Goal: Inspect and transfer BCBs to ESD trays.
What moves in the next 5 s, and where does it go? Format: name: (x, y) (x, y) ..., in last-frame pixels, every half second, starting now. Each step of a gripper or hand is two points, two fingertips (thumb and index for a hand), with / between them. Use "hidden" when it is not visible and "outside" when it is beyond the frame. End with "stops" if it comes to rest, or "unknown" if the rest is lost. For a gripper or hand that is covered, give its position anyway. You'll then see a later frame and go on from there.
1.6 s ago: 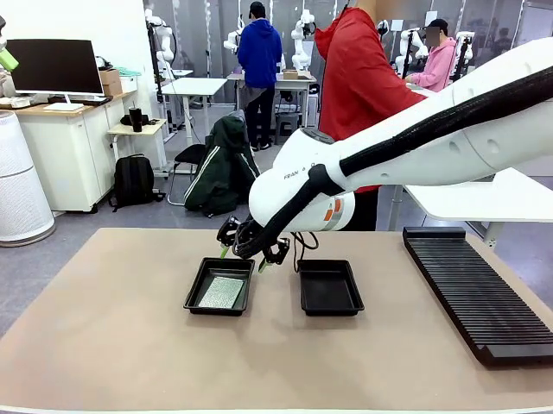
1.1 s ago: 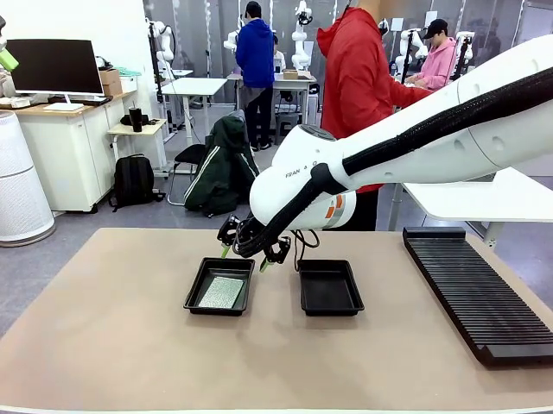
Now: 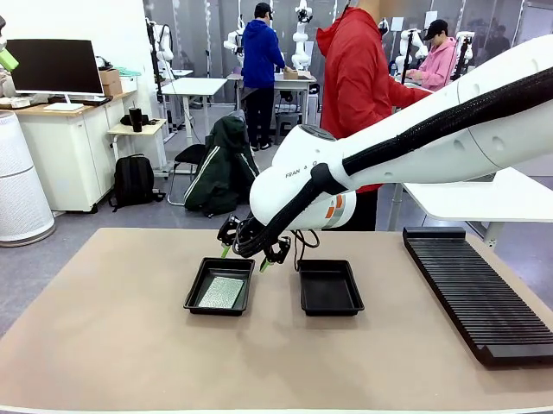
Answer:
robot's left gripper: (8, 71)/outside (11, 72)/outside (114, 138)/(68, 150) (179, 204)/(136, 210) (194, 248)/(155, 253) (207, 268)/(171, 271) (213, 277)/(178, 278) (209, 284)/(175, 283) (210, 288)/(176, 286) (208, 289)/(180, 288) (207, 289)/(186, 288)
robot's right gripper: (260, 269)/(225, 255) (260, 269)/(225, 254) (281, 253)/(248, 232) (324, 247)/(292, 222) stops

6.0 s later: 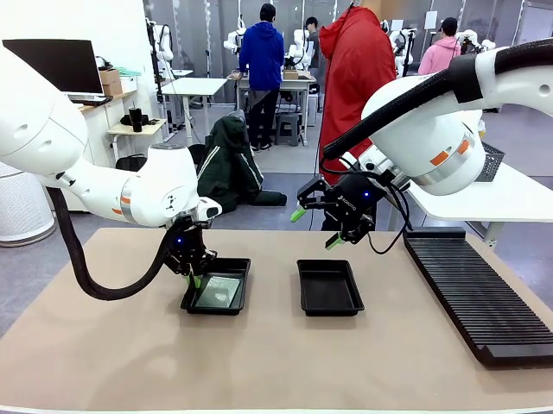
black plastic tray: (217, 286) (215, 287) (215, 287) (215, 287) (203, 277) (170, 272) (124, 272) (94, 274) (95, 281) (98, 286) (99, 288)
green circuit board: (219, 292) (216, 293) (216, 293) (216, 293) (204, 283) (171, 278) (124, 278) (94, 280) (94, 288) (97, 293) (98, 295)
green circuit board: hidden hidden hidden hidden (481, 241) (481, 253) (480, 271) (480, 282) stops
hand on the left: outside outside outside (356, 168)/(354, 175) (329, 176)/(326, 182) (319, 181)/(314, 186) (319, 184)/(314, 189) (311, 191)/(307, 196) (288, 214)/(284, 218) (284, 221)/(280, 225) (331, 217)/(327, 224)
hand on the right: outside outside outside outside (482, 226)/(487, 232) (482, 234)/(490, 241) (483, 248)/(495, 256) (480, 241)/(496, 246) (465, 200)/(477, 200) outside outside
robot's left gripper: (196, 288)/(193, 288) (196, 288)/(194, 288) (196, 288)/(195, 288) (196, 288)/(195, 288) (190, 280)/(189, 280) (153, 273)/(152, 273) (100, 272)/(99, 273) (76, 279)/(75, 280) (77, 285)/(75, 285) (80, 289)/(78, 290) (82, 291)/(79, 291)

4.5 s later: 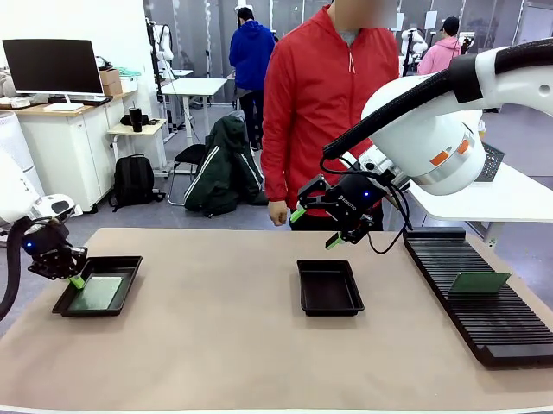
hand on the left: (284, 221)/(280, 225) (331, 217)/(327, 224) outside outside outside outside outside outside outside outside outside
robot's left gripper: (80, 289)/(78, 290) (82, 291)/(79, 291) (89, 288)/(70, 292) (90, 281)/(56, 288) (86, 276)/(49, 283) (75, 255)/(35, 259) stops
robot's right gripper: (326, 246)/(294, 221) (326, 246)/(294, 221) (326, 246)/(294, 221) (326, 246)/(294, 221) (326, 246)/(294, 221) (326, 246)/(294, 221) (326, 246)/(294, 221) (326, 246)/(294, 221) (326, 246)/(294, 221) (373, 234)/(340, 219) (536, 183)/(522, 187)

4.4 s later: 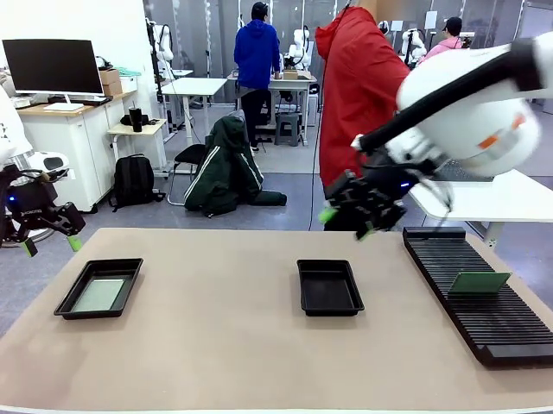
hand on the left: outside outside outside (425, 122)/(427, 128) (424, 122)/(427, 127) (431, 117)/(434, 122) (439, 111)/(442, 117) (447, 109)/(450, 114) (452, 110)/(454, 115) stops
robot's right gripper: (352, 240)/(318, 221) (502, 197)/(482, 197) outside outside outside outside (531, 197)/outside (502, 235)/(530, 262) (480, 258)/(503, 283) (470, 265)/(489, 290) (467, 265)/(486, 290)

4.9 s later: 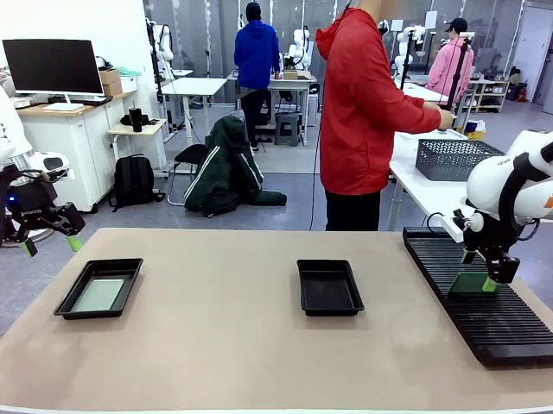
green circuit board: (480, 282) (480, 282) (480, 282) (480, 282) (478, 281) (478, 280) (478, 280) (488, 262) (513, 220) (538, 177) (543, 157)
hand on the left: (450, 114)/(453, 118) (451, 110)/(453, 116) (451, 106)/(453, 113) (453, 106)/(453, 113) (451, 114)/(451, 117) (450, 115)/(450, 119) (450, 116)/(450, 120) (445, 117)/(445, 121) (433, 120)/(434, 125) (421, 122)/(422, 128) (405, 135)/(405, 141)
hand on the right: (436, 112)/(445, 110) outside outside outside outside outside outside outside outside outside (427, 140)/(437, 138)
robot's right gripper: (468, 265)/(487, 290) (467, 265)/(486, 290) (470, 269)/(484, 287) (474, 274)/(482, 284) (478, 279)/(479, 280) (479, 279)/(479, 280) (479, 279)/(479, 280) (484, 268)/(485, 268) (544, 196)/(545, 197) outside outside

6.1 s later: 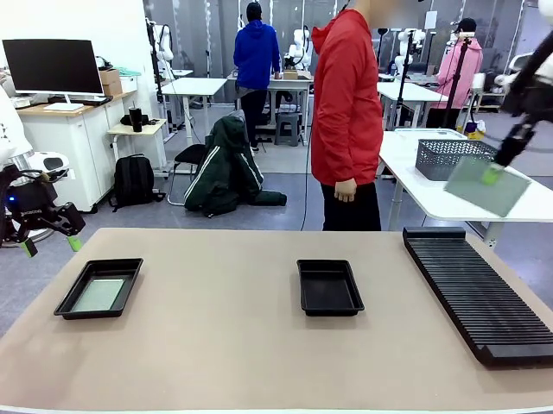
green circuit board: (487, 186) (421, 218) (355, 250) (335, 266) (327, 277) (320, 284) (320, 285) (320, 285) (323, 287) (325, 290) (326, 293)
hand on the left: (353, 197)/(351, 201) (360, 199)/(357, 204) (366, 201)/(363, 206) (372, 207)/(368, 212) (378, 211)/(374, 217) (384, 212)/(379, 217) (384, 214)/(379, 220) (383, 212)/(378, 217) outside outside outside
robot's right gripper: (490, 182)/(490, 182) (395, 213)/(395, 213) (348, 250)/(347, 249) (333, 265)/(333, 264) (329, 275)/(329, 275) (321, 282)/(321, 281) (322, 283)/(322, 283) (322, 283)/(322, 283) (328, 286)/(323, 282) (340, 290)/(323, 279) (362, 273)/(330, 261)

